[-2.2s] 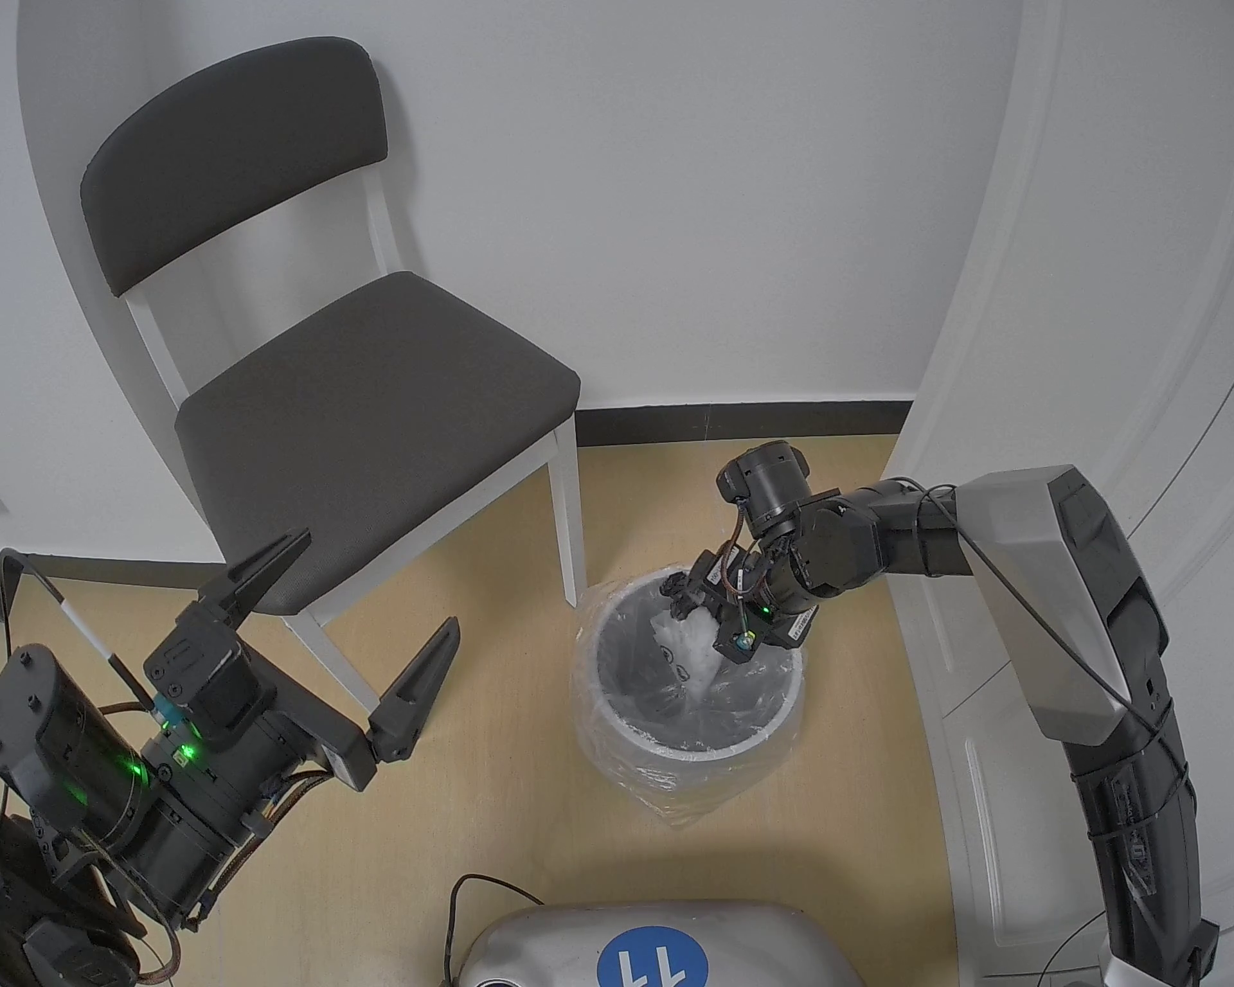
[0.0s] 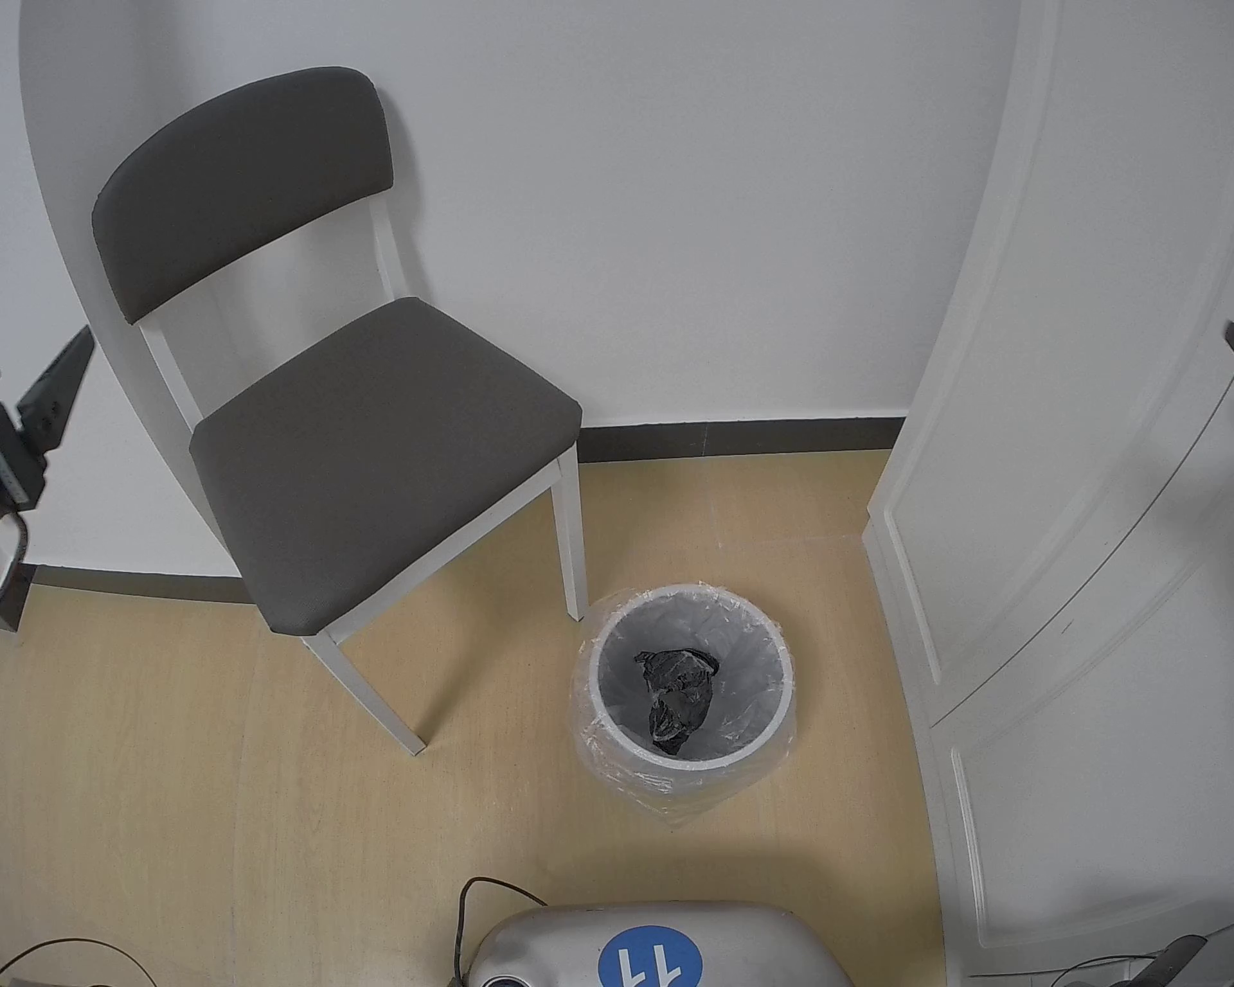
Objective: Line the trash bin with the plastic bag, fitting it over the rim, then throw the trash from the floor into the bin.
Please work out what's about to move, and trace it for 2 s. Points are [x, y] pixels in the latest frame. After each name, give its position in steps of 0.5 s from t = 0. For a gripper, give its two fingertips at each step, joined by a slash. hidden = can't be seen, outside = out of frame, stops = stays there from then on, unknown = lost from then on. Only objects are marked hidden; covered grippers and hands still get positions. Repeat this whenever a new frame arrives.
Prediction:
robot's left gripper: outside/[86, 339] outside outside/[51, 800] [55, 829]/[144, 874] [53, 826]/[142, 872]
robot's right gripper: [1230, 332]/outside outside outside [1171, 817]/[1230, 781] [1169, 819]/[1229, 784]

